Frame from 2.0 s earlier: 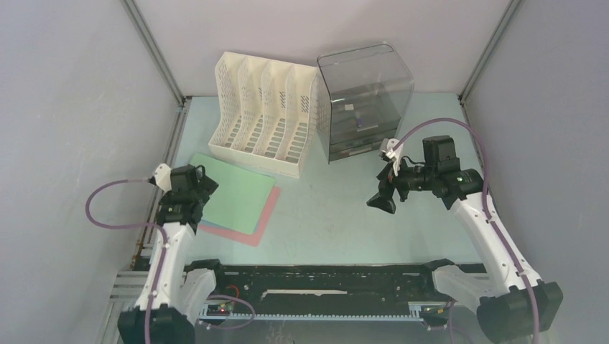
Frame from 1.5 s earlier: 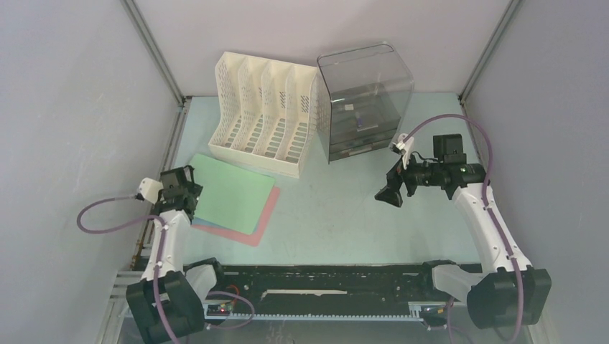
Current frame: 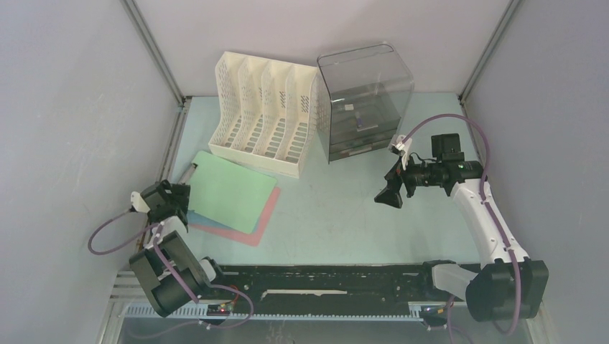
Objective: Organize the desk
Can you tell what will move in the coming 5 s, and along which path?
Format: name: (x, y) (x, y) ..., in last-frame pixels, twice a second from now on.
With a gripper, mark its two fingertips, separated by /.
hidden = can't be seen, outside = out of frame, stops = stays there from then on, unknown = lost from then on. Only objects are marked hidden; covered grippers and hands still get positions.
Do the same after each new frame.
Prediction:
green clipboard: (226, 191) (227, 189) (226, 187) (224, 184) (218, 177) (214, 167) (215, 158) (216, 149) (219, 134) (227, 114) (241, 103)
robot's left gripper: (183, 207)/(186, 187) (190, 207)/(192, 190) (198, 193)/(198, 180) (199, 186)/(199, 185) (195, 182)/(195, 182) (190, 171)/(190, 171) (189, 156)/(189, 156) (184, 139)/(184, 139) (201, 121)/(201, 121) (207, 97)/(207, 97) (226, 83)/(226, 83)

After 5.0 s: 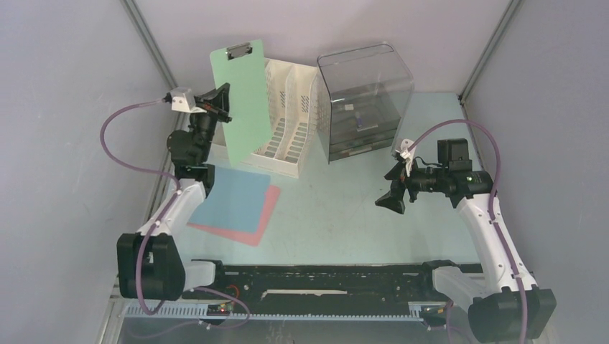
green clipboard: (243, 103) (252, 105) (258, 107) (260, 107) (260, 106) (259, 102) (262, 97) (266, 93) (270, 99) (271, 105) (275, 108)
robot's left gripper: (227, 83)/(227, 83) (241, 88)/(241, 88) (240, 90)/(250, 90) (242, 90)/(256, 86) (253, 97)/(253, 97) (254, 96)/(254, 96) (259, 90)/(259, 90) (263, 87)/(263, 87) (268, 97)/(268, 97) (260, 102)/(273, 105) (237, 105)/(261, 106)

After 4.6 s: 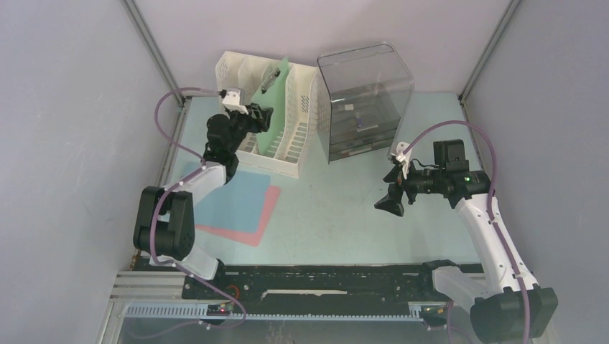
robot's left gripper: (255, 105)/(272, 108) (233, 113)/(258, 113) (218, 141)/(241, 132) (218, 167)/(239, 155) (192, 179)/(204, 156) (183, 178)/(186, 168) (186, 173)/(187, 170) (195, 171)/(196, 167) (195, 174)/(202, 166) (183, 179)/(200, 165) (223, 209)/(232, 201)
robot's right gripper: (375, 205)/(383, 181) (374, 205)/(382, 181) (374, 206)/(381, 181) (373, 207)/(380, 182) (372, 208)/(379, 183) (371, 208)/(378, 184) (371, 208)/(377, 184) (364, 214)/(367, 191) (340, 225)/(336, 201) (286, 226)/(293, 211) (263, 218)/(277, 215)

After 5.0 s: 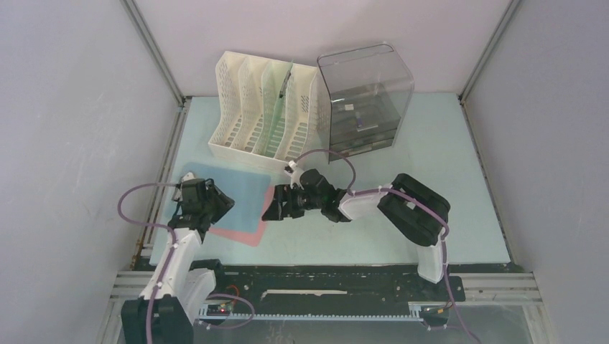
robot's left gripper: (223, 210)/(232, 201) (224, 215)/(232, 207) (232, 212)/(238, 206) (229, 213)/(241, 206) (167, 170)/(184, 159) (163, 184)/(176, 179) (163, 178)/(178, 171) (181, 154)/(198, 150) (176, 158)/(192, 154) (167, 159)/(184, 154) (172, 154)/(186, 150)
robot's right gripper: (263, 218)/(277, 215) (260, 215)/(275, 217) (264, 210)/(279, 212) (268, 203)/(278, 199) (293, 199)/(293, 186) (309, 192)/(307, 180) (311, 189)/(310, 177) (314, 186)/(312, 175) (317, 183)/(316, 172) (320, 180)/(318, 170) (323, 177)/(321, 166)

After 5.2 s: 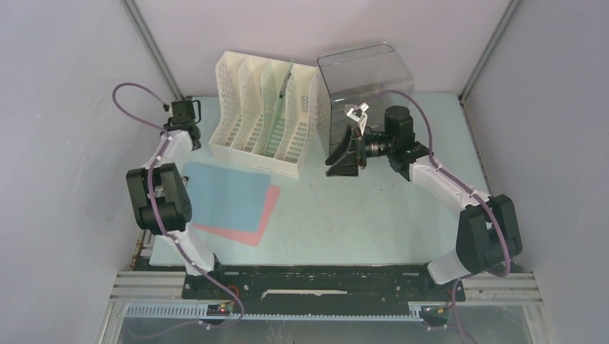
robot's left gripper: (178, 151)/(188, 148) (194, 139)/(194, 139) (192, 149)/(192, 149) (188, 156)/(188, 156) (183, 149)/(183, 149) (179, 156)/(182, 155) (184, 152)/(187, 152) (185, 150)/(187, 149) (182, 146)/(184, 145) (186, 147)/(188, 147) (173, 149)/(174, 149)
robot's right gripper: (327, 172)/(326, 162) (339, 160)/(340, 151) (343, 156)/(344, 148) (345, 156)/(345, 148) (347, 153)/(347, 144) (347, 152)/(347, 144) (349, 151)/(349, 142) (353, 151)/(354, 142) stops

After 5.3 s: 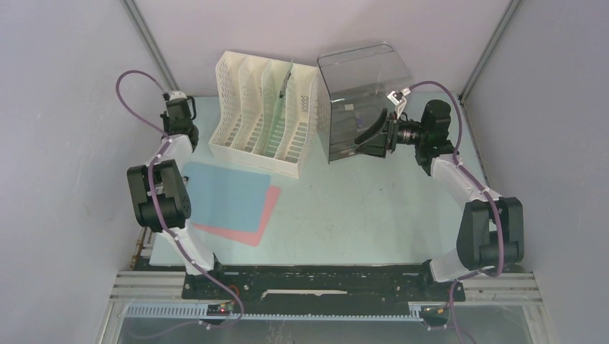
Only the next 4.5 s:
blue clipboard: (221, 197) (221, 197) (221, 197) (223, 198) (227, 199) (235, 204) (248, 214) (255, 221) stops
pink clipboard: (226, 205) (226, 205) (226, 205) (227, 205) (228, 205) (232, 209) (242, 217) (249, 224) stops
robot's left gripper: (170, 135)/(170, 135) (179, 138)/(183, 138) (175, 152)/(175, 152) (180, 163)/(180, 163) (183, 171)/(183, 171) (195, 180)/(195, 180) (216, 184)/(216, 184) (223, 189)/(225, 188) (217, 197)/(224, 195) (223, 202)/(229, 201)
robot's right gripper: (355, 148)/(355, 140) (355, 147)/(355, 139) (360, 144)/(361, 136) (363, 144)/(363, 135) (369, 142)/(369, 133) (373, 142)/(372, 133) (374, 146)/(370, 133) (357, 164)/(348, 150) (350, 170)/(341, 157) (349, 169)/(340, 157)

